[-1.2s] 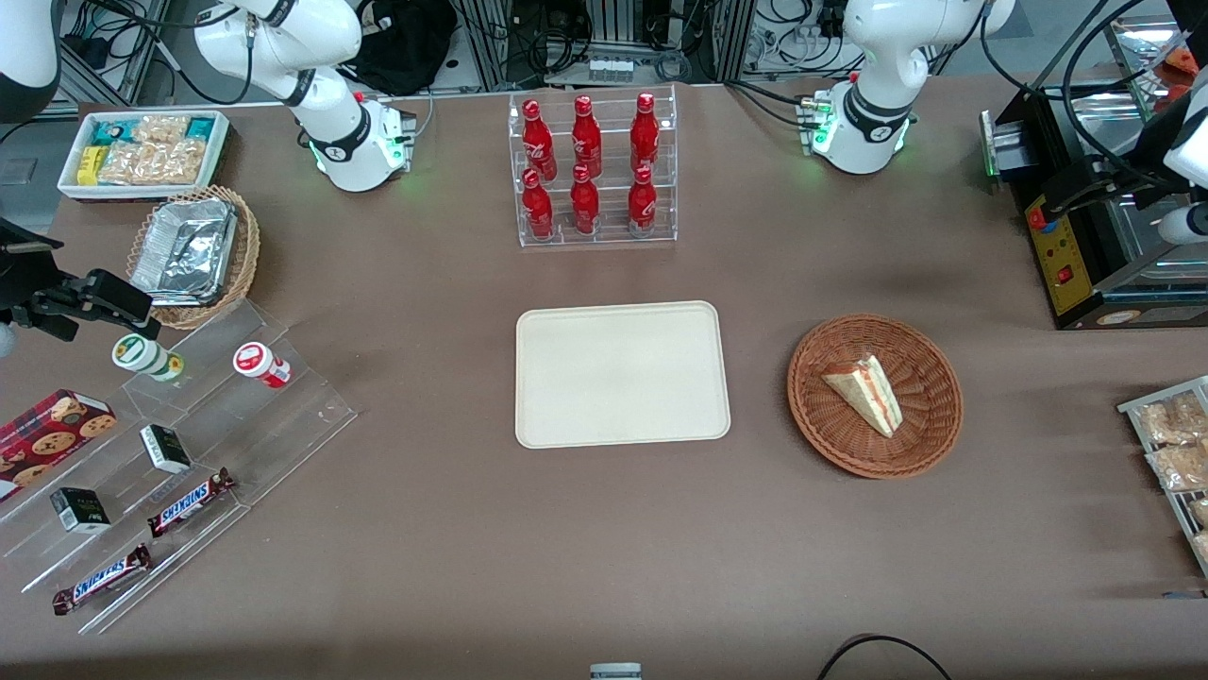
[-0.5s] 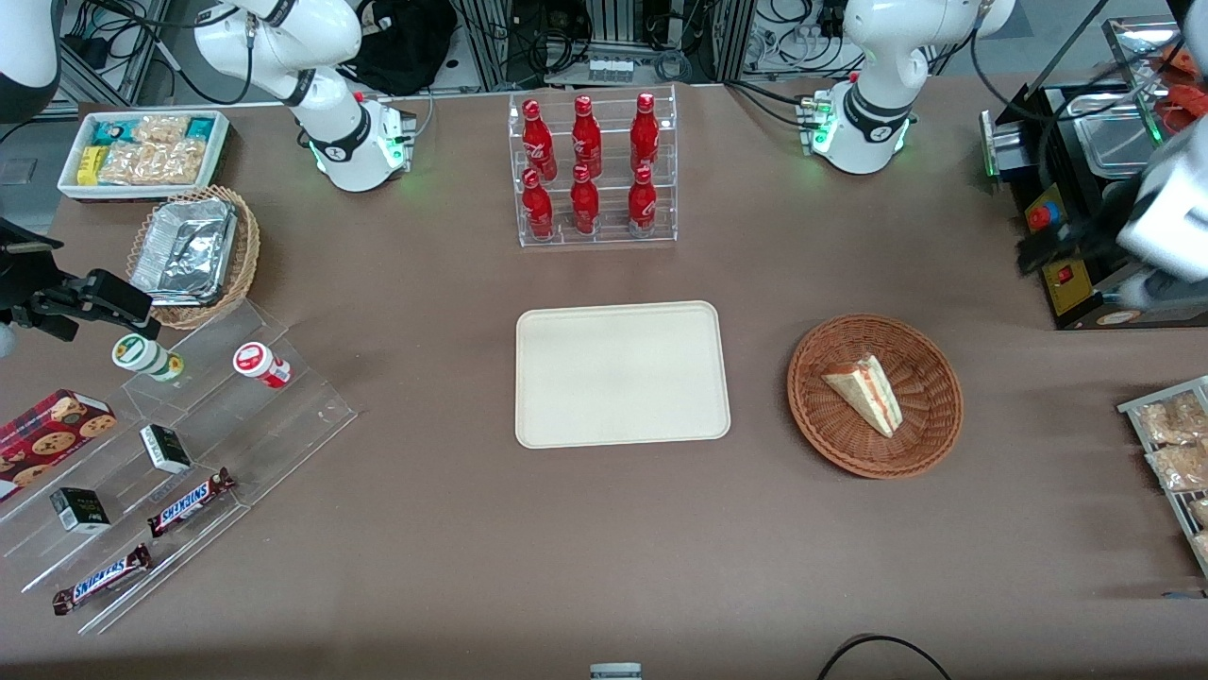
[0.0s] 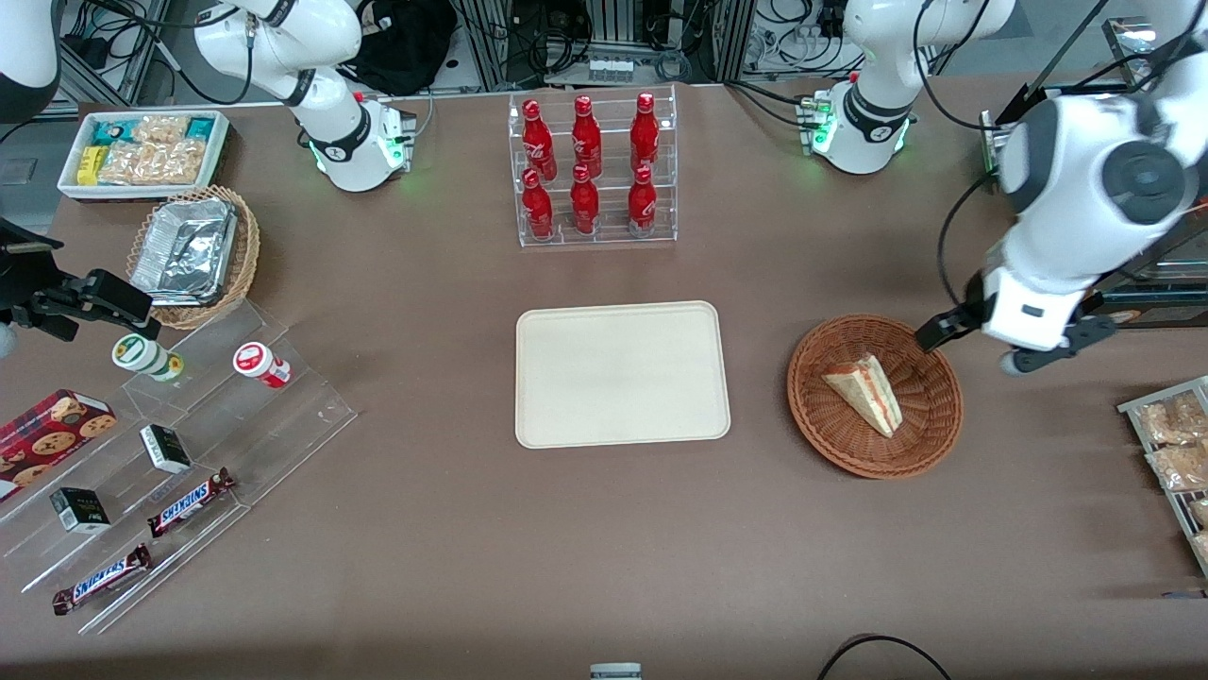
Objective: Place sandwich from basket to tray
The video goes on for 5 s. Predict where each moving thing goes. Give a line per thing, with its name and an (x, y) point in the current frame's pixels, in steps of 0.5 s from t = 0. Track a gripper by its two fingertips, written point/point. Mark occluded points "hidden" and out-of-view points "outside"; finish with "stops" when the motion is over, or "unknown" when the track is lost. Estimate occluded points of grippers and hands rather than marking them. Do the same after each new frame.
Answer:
triangular sandwich: (866, 393) (866, 393) (866, 393) (868, 391) (877, 383) (870, 375) (738, 366) (643, 367) (622, 371) stops
gripper: (927, 347)/(981, 322) (879, 375)/(918, 343) (860, 387)/(895, 354) (849, 386)/(884, 355) (859, 379)/(870, 369) (869, 351)/(877, 346) (718, 326)/(727, 323) (639, 334)/(647, 333) (618, 345)/(626, 344) (614, 348)/(622, 347) (591, 353)/(632, 349)

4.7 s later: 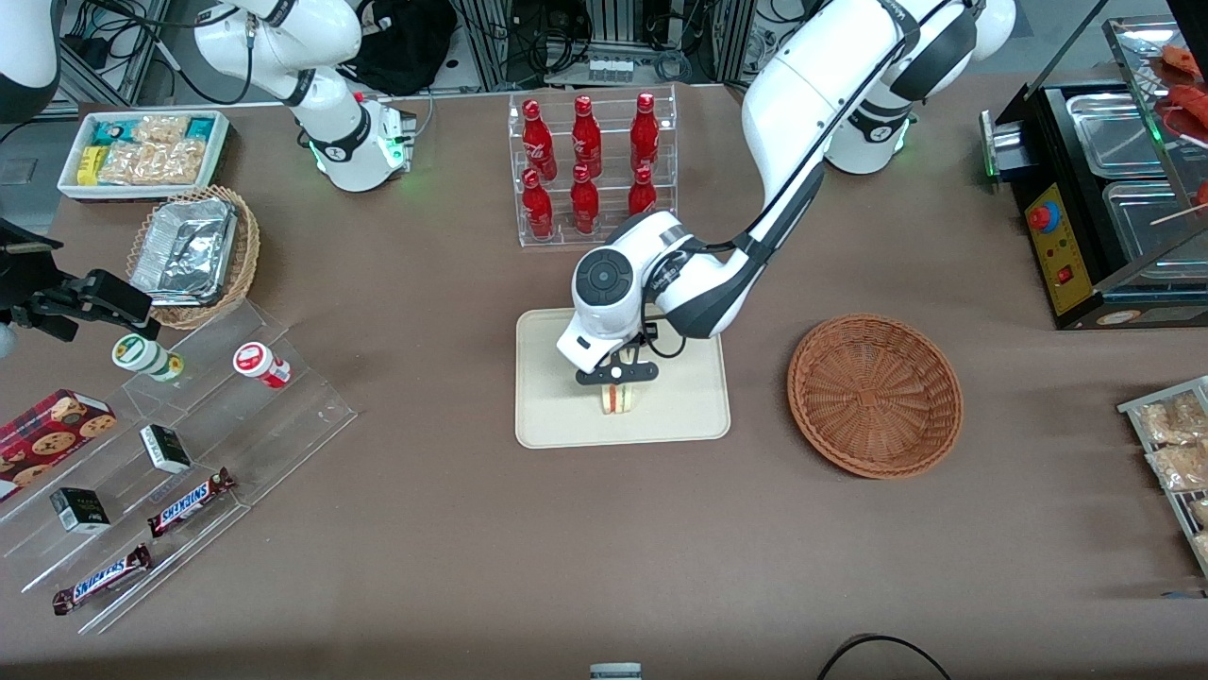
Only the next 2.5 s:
gripper: (609, 349)/(627, 347) (587, 350)/(640, 343) (694, 322)/(755, 300) (857, 263)/(926, 242) (989, 210)/(1067, 199) (1024, 219)/(1104, 210)

